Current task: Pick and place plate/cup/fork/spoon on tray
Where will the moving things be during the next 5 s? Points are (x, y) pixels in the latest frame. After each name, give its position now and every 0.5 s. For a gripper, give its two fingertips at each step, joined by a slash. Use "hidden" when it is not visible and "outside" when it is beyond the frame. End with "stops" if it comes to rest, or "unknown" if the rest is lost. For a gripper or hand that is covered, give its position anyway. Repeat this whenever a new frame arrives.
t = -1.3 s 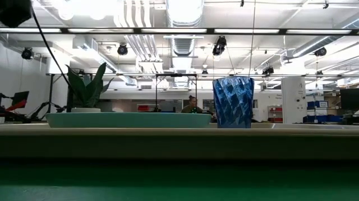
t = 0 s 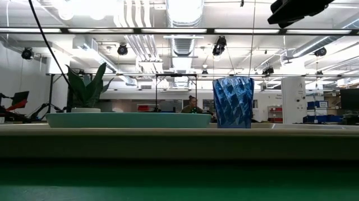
metal spoon with orange handle: hidden hidden hidden hidden hidden (1, 16) (25, 22) hidden (168, 10) (173, 28) (175, 28)
left gripper: outside outside outside outside outside outside (59, 19)/(56, 16) outside outside (179, 20)/(176, 16) (182, 19)/(178, 15)
right gripper: (268, 21)/(271, 23) (268, 21)/(271, 23) (268, 21)/(271, 23) (268, 21)/(271, 23) (268, 21)/(271, 23) (268, 21)/(271, 23) (266, 18)/(269, 20) (253, 8)/(256, 10) outside (195, 0)/(199, 8) (188, 0)/(192, 2)

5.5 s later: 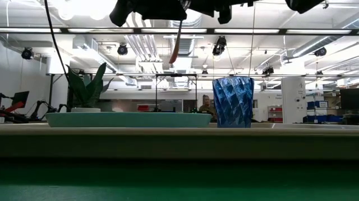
metal spoon with orange handle: (179, 28) (182, 31) (221, 25) (230, 13) (201, 9) (194, 6) hidden hidden hidden hidden hidden
left gripper: (186, 18)/(183, 13) (188, 17)/(185, 13) (200, 7)/(197, 2) (200, 1)/(197, 0) (204, 1)/(200, 0) (204, 0)/(200, 0) (197, 0)/(193, 0) (189, 0)/(185, 0) (182, 0)/(178, 0) (185, 0)/(180, 0) (187, 0)/(183, 0)
right gripper: (183, 0)/(187, 7) (184, 4)/(186, 7) (215, 1)/(217, 1) outside outside outside outside outside outside outside outside

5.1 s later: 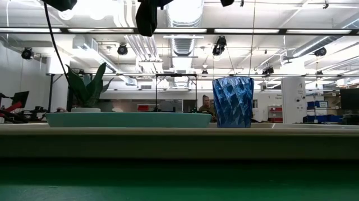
metal spoon with orange handle: hidden hidden (193, 1) (194, 2) (202, 1) (211, 2) (254, 16) (284, 39) (305, 63) (306, 74) (306, 85)
left gripper: (188, 0)/(184, 0) (188, 0)/(184, 0) (194, 0)/(190, 0) (197, 0)/(192, 0) (200, 1)/(196, 0) (202, 2)/(199, 0) (192, 0)/(188, 0) outside outside outside outside
right gripper: outside outside outside outside outside outside (244, 5)/(247, 5) (270, 29)/(272, 30) (285, 54)/(288, 55) (286, 65)/(289, 67) (287, 76)/(290, 79)

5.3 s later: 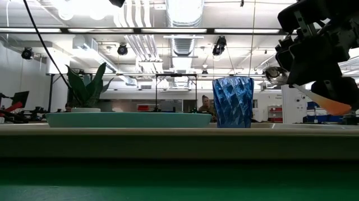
metal spoon with orange handle: (307, 92) (307, 99) (306, 105) (295, 120) (288, 128) stops
right gripper: (288, 83)/(291, 86) (290, 90)/(293, 93) (291, 97)/(295, 100) (290, 101)/(293, 106) (289, 85)/(292, 93) (282, 85)/(285, 90) (274, 87)/(278, 90) (276, 112)/(280, 114) (279, 114)/(284, 116) (343, 111)/(344, 112) (358, 119)/(358, 120)

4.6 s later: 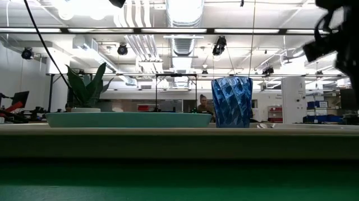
metal fork with orange handle: hidden hidden hidden hidden hidden hidden (266, 20) (235, 9) (232, 9) (228, 7) (233, 5)
right gripper: (358, 111)/(358, 112) (358, 121)/(358, 122) (358, 131)/(358, 132) (358, 119)/(358, 120) (341, 91)/(342, 92) (296, 45)/(298, 46) (251, 0)/(255, 0) outside outside outside (227, 11)/(231, 12)

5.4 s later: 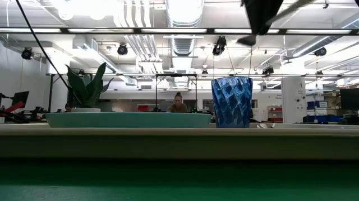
metal fork with orange handle: (278, 17) (291, 28) (287, 41) (281, 61) (269, 102) (267, 121) (272, 132) (273, 133) stops
right gripper: (256, 34)/(262, 34) (251, 53)/(259, 53) (243, 65)/(251, 65) (237, 82)/(245, 82) (238, 113)/(245, 112) (242, 126)/(248, 126) (249, 134)/(256, 134) (250, 136)/(256, 136) (251, 138)/(258, 138) (250, 138)/(256, 138) (248, 137)/(254, 138)

